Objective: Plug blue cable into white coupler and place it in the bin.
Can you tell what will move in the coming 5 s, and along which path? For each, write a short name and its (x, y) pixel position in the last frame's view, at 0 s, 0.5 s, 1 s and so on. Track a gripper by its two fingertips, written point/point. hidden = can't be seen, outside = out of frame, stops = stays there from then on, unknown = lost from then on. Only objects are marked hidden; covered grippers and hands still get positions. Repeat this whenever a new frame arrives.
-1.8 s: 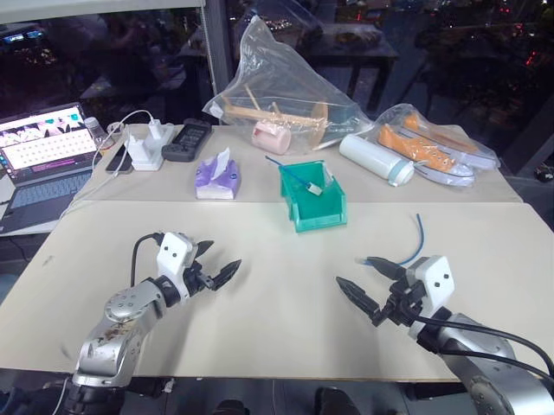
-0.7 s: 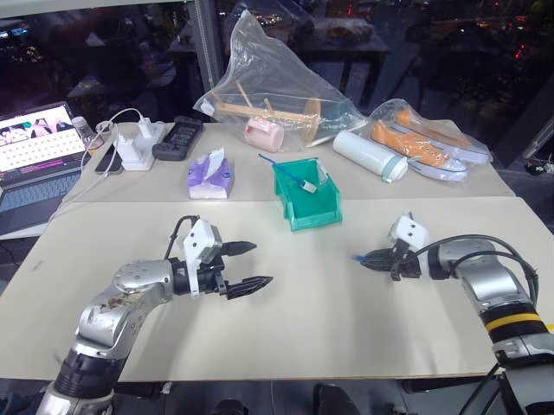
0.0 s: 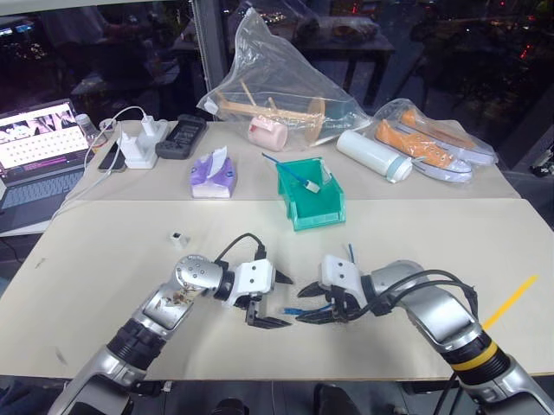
blue network cable: (333, 292) (333, 292) (340, 279) (350, 267) (359, 258) (370, 245) (376, 231) (342, 230) (341, 227) (344, 226) (346, 226)
white coupler: (177, 240) (177, 240) (188, 236) (180, 240) (177, 241) (177, 241) (177, 241) (179, 239) stops
left gripper: (294, 283)/(292, 324) (287, 298)/(286, 326) (299, 296)/(299, 302) (316, 281)/(316, 287) (314, 273)/(317, 282) (287, 260)/(297, 278) (255, 254)/(272, 278) (156, 251)/(185, 259) (177, 240)/(206, 250) (174, 232)/(201, 243) (173, 231)/(195, 248)
right gripper: (295, 318)/(297, 296) (314, 284)/(327, 251) (331, 301)/(350, 280) (327, 274)/(330, 262) (324, 262)/(320, 254) (330, 257)/(327, 249) (332, 250)/(331, 242) (306, 256)/(304, 248) stops

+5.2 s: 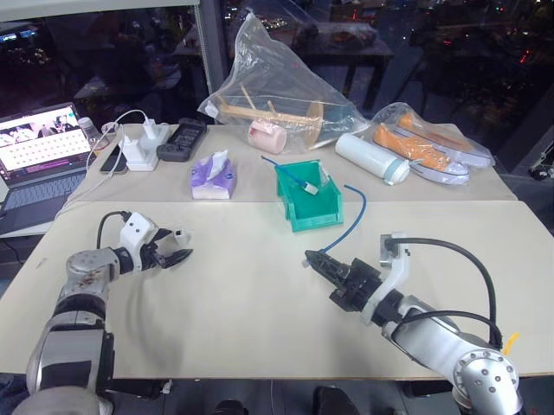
blue network cable: (346, 227) (351, 227) (352, 221) (373, 228) (383, 229) (382, 229) (384, 228) (384, 227) (362, 240) (355, 247) (358, 246)
white coupler: (181, 237) (180, 237) (220, 245) (274, 259) (297, 265) (297, 267) (300, 269) (305, 267) (315, 281) (318, 284) (319, 284)
left gripper: (172, 231)/(193, 250) (182, 232)/(195, 242) (227, 242)/(234, 250) (281, 256)/(288, 267) (301, 259)/(310, 279) (298, 257)/(307, 287) (300, 259)/(302, 285) (305, 263)/(308, 277) (311, 277)/(317, 291) (313, 280)/(320, 295) (313, 280)/(320, 295)
right gripper: (307, 259)/(306, 251) (313, 259)/(311, 252) (314, 255)/(312, 248) (331, 254)/(329, 247) (338, 253)/(336, 246) (337, 252)/(335, 245) (338, 252)/(337, 245) (339, 255)/(337, 248) (327, 265)/(324, 258) (322, 271)/(320, 264) (325, 271)/(323, 264)

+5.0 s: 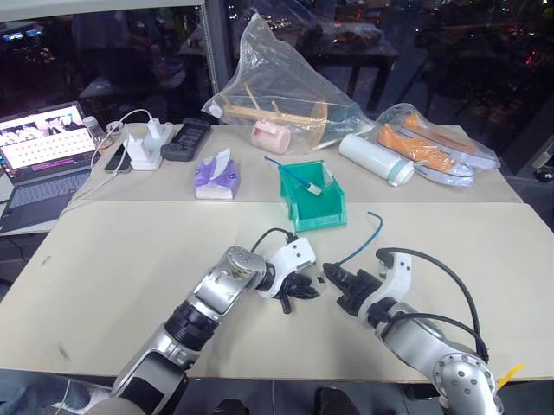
blue network cable: (358, 246) (357, 249) (355, 252) (351, 249) (349, 246) (344, 247) (340, 249) (344, 225) (352, 183) (359, 141) (329, 167)
white coupler: (319, 284) (318, 284) (317, 285) (316, 286) (316, 288) (315, 290) (314, 293) (317, 268) (324, 227) (328, 183) (314, 202)
left gripper: (313, 280)/(320, 295) (313, 281)/(320, 296) (313, 282)/(319, 297) (312, 283)/(319, 297) (312, 283)/(319, 297) (310, 286)/(319, 299) (309, 288)/(317, 301) (302, 281)/(312, 295) (291, 267)/(306, 283) (284, 250)/(302, 265) (272, 225)/(293, 239)
right gripper: (325, 271)/(323, 264) (324, 274)/(322, 267) (323, 277)/(321, 270) (321, 277)/(320, 270) (319, 278)/(319, 271) (317, 282)/(317, 274) (315, 285)/(314, 278) (318, 260)/(317, 253) (327, 218)/(326, 211) (332, 175)/(331, 168) (330, 162)/(353, 159)

